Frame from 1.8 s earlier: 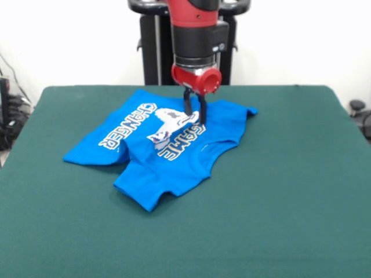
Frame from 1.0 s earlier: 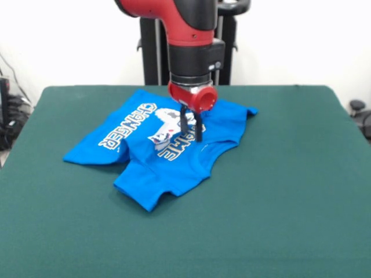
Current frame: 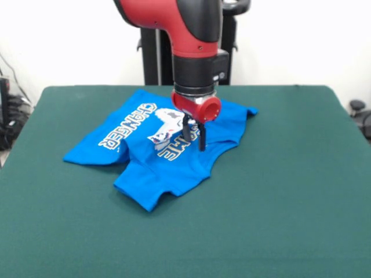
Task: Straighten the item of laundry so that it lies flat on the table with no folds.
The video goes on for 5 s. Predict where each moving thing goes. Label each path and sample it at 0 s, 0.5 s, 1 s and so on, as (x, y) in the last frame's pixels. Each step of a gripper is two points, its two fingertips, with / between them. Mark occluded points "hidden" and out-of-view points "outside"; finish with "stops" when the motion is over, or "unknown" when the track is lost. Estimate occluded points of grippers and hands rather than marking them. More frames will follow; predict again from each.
gripper: (199, 151)/(188, 143) (200, 159)/(189, 151) (200, 159)/(189, 151) (201, 160)/(189, 152) (202, 163)/(189, 153) (201, 164)/(189, 154) (201, 165)/(189, 154) (201, 165)/(189, 154) (201, 165)/(189, 153) (201, 165)/(189, 153) (202, 170)/(190, 157)

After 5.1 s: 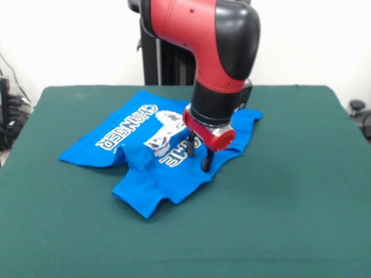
blue printed T-shirt: (162, 148) (166, 158) (169, 162) (170, 164) (172, 168) (173, 170) stops
gripper: (202, 169)/(190, 157) (214, 188)/(202, 175) (217, 196)/(204, 183) (218, 199)/(205, 186) (218, 206)/(204, 193) (219, 215)/(205, 203) (218, 218)/(202, 207) (218, 216)/(202, 206) (222, 213)/(206, 205) (239, 204)/(222, 196) (245, 187)/(229, 180)

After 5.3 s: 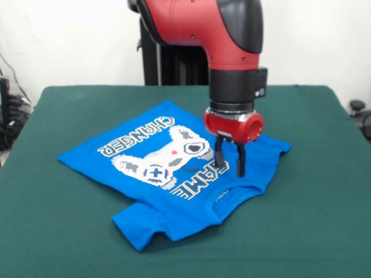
gripper: (238, 177)/(222, 170) (236, 170)/(221, 164) (242, 165)/(227, 159) (250, 147)/(234, 142) (251, 137)/(236, 133) (261, 137)/(246, 133) (274, 138)/(258, 133) (274, 142)/(258, 137) (275, 147)/(259, 142) (283, 158)/(267, 153) (277, 166)/(262, 160)

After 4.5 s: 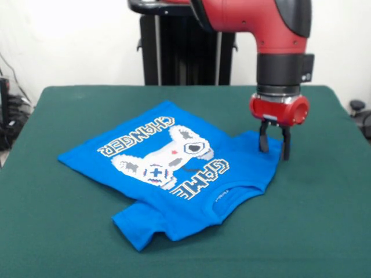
gripper: (282, 160)/(266, 155) (277, 166)/(262, 160) (277, 167)/(262, 161) (277, 170)/(262, 164) (278, 170)/(262, 164) (278, 170)/(262, 164) (278, 170)/(263, 164) (292, 165)/(275, 160) (298, 159)/(280, 155) (292, 164)/(275, 159) (288, 167)/(272, 161)

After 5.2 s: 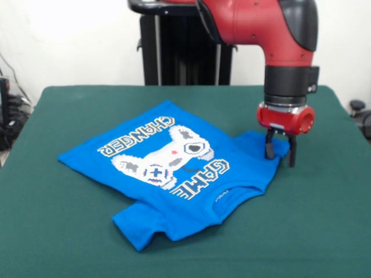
gripper: (288, 167)/(272, 161) (290, 168)/(274, 162) (287, 156)/(270, 151) (264, 149)/(249, 145) (251, 153)/(237, 147) (257, 155)/(243, 149) (262, 160)/(247, 153) (250, 167)/(235, 159) (239, 173)/(222, 165) (216, 177)/(198, 169) (196, 192)/(179, 182)

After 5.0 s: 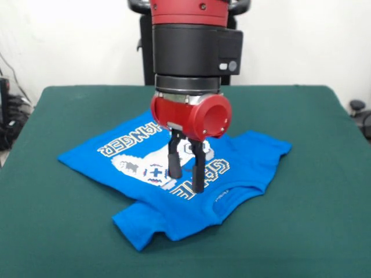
gripper: (194, 193)/(177, 183) (180, 212)/(163, 200) (181, 226)/(165, 214) (181, 227)/(165, 214) (179, 226)/(163, 214) (184, 212)/(167, 199) (177, 207)/(159, 194) (165, 205)/(148, 193) (149, 209)/(132, 196) (137, 223)/(120, 209) (137, 238)/(122, 223)

